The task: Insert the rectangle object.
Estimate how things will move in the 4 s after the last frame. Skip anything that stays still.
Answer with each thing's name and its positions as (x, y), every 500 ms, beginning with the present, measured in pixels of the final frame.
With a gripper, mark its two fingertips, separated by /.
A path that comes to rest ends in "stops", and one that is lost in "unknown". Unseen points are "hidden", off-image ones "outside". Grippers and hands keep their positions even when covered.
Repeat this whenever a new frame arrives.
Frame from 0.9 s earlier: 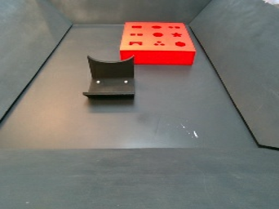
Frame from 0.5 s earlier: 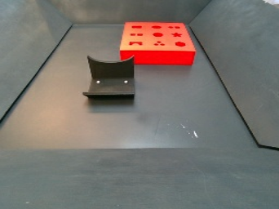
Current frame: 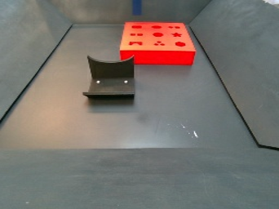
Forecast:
blue rectangular peg: (137, 3) (136, 5) (136, 7) (137, 8) (137, 12) (135, 17) (135, 17) (137, 17) (138, 17)
robot gripper: outside outside (129, 1)/(142, 0) (130, 2)/(142, 1) (130, 8)/(142, 7) (130, 17)/(142, 16) (129, 17)/(141, 17) (131, 17)/(143, 16) (132, 17)/(144, 16)

